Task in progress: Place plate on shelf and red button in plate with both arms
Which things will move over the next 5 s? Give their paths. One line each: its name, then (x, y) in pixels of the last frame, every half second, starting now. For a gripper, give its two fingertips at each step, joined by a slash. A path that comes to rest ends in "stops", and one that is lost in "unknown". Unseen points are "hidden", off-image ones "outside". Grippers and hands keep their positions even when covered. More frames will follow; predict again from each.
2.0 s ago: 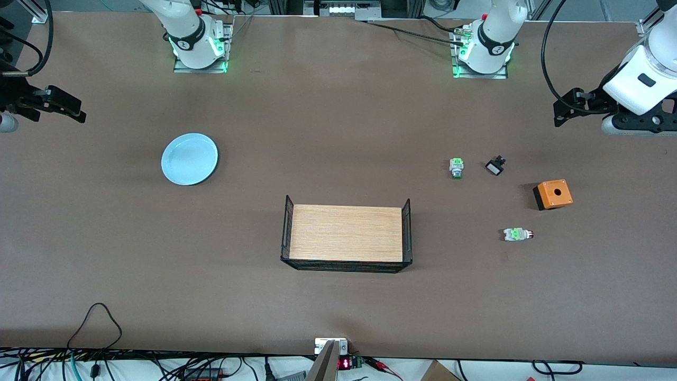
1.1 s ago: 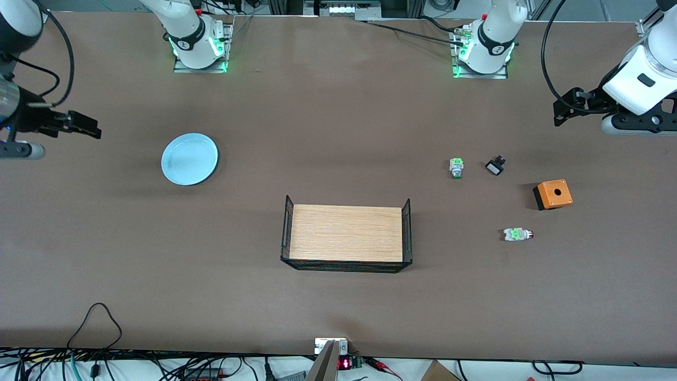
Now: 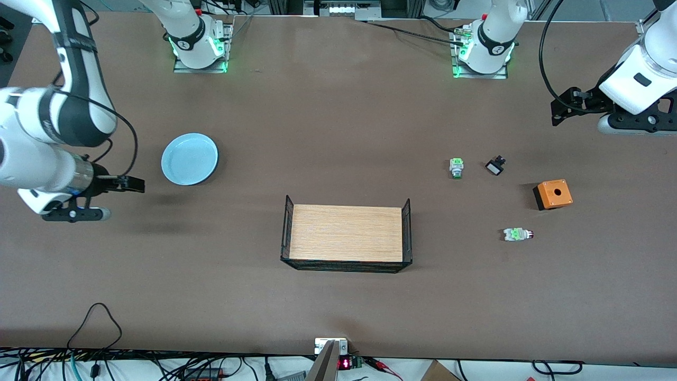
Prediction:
light blue plate: (189, 159) (189, 159) (189, 159) (189, 159) (189, 159) (190, 159) (192, 159) (196, 161) (189, 160) (204, 155) (242, 154)
robot's right gripper: (107, 188)/(140, 188) (128, 183)/(157, 183) (144, 170)/(171, 170) (149, 163)/(175, 162) (151, 162)/(173, 160) (159, 160)/(169, 159) (163, 160)/(164, 160) (166, 160)/(167, 160) (154, 159)/(155, 159) (167, 146)/(168, 146) (208, 134)/(209, 134)

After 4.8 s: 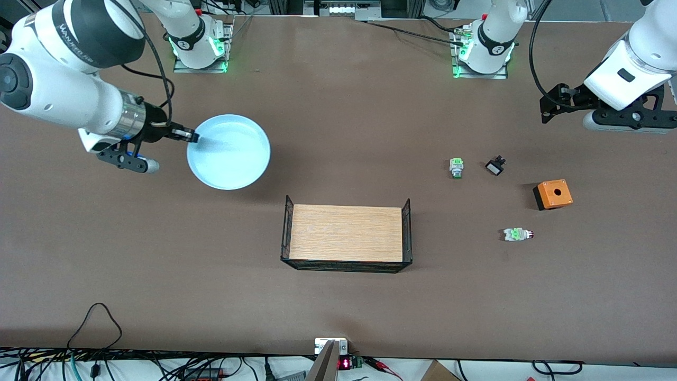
light blue plate: (228, 151) (257, 156) (285, 162) (313, 177) (328, 191) (334, 199) (338, 204) (339, 211) (336, 222) (340, 222) (342, 223)
robot's right gripper: (193, 138)/(194, 139) (228, 128)/(229, 129) (259, 136)/(259, 137) (291, 149)/(292, 150) (304, 162)/(305, 163) (313, 172)/(313, 173) (321, 176)/(321, 176) (316, 182)/(317, 183) (317, 195)/(317, 196) stops

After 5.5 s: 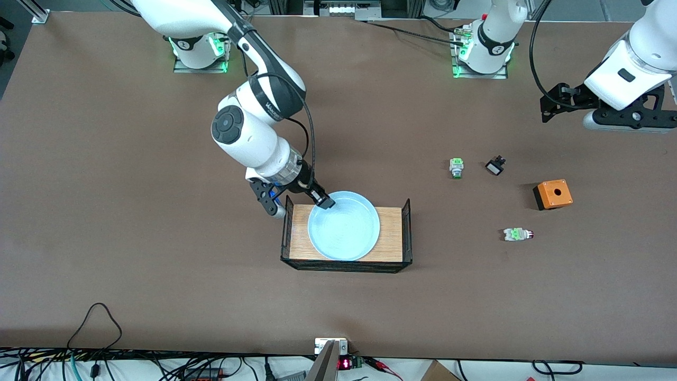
robot's left gripper: (545, 119)/(589, 121) (546, 119)/(591, 121) (538, 106)/(581, 108) (531, 135)/(571, 142) (529, 162)/(561, 182) (533, 180)/(555, 206) (526, 203)/(534, 233) (515, 204)/(520, 232) (513, 213)/(519, 240) (516, 217)/(522, 244) (515, 222)/(520, 249)
robot's right gripper: (321, 192)/(331, 204) (283, 171)/(305, 192) (214, 164)/(242, 183) (144, 165)/(176, 179) (88, 174)/(127, 182) (42, 163)/(85, 167) (55, 155)/(96, 158) (59, 152)/(99, 155) (48, 145)/(91, 148) (50, 133)/(92, 137) (48, 126)/(90, 128)

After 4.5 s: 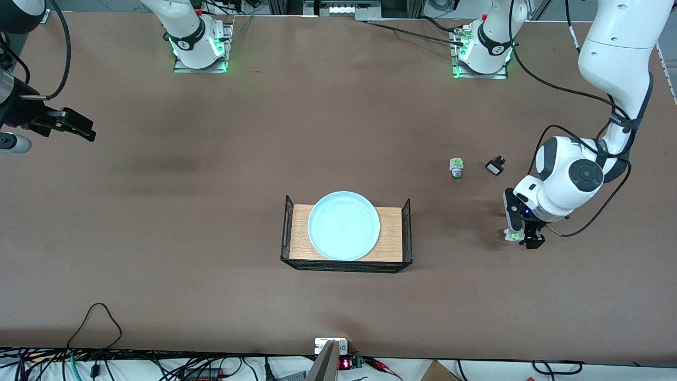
robot's left gripper: (516, 217)/(522, 243) (515, 222)/(520, 249) (513, 229)/(516, 244) (513, 232)/(515, 243) (506, 217)/(509, 231) (475, 184)/(484, 198) (412, 163)/(426, 172) (380, 188)/(394, 196) (354, 205)/(368, 213) (344, 214)/(357, 221) (347, 222)/(360, 229)
robot's right gripper: (50, 133)/(92, 137) (48, 127)/(90, 128) (46, 121)/(89, 122) (47, 120)/(89, 121) (47, 120)/(89, 121) (45, 120)/(88, 121) stops

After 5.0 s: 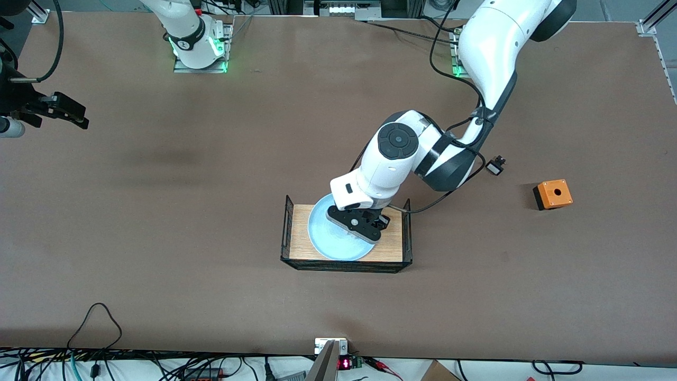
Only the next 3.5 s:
robot's left gripper: (347, 222)/(360, 229) (342, 218)/(365, 231) (348, 203)/(379, 217) (402, 160)/(440, 171) (464, 132)/(507, 137) (526, 139)/(571, 137) (565, 137)/(608, 136) (560, 130)/(605, 129)

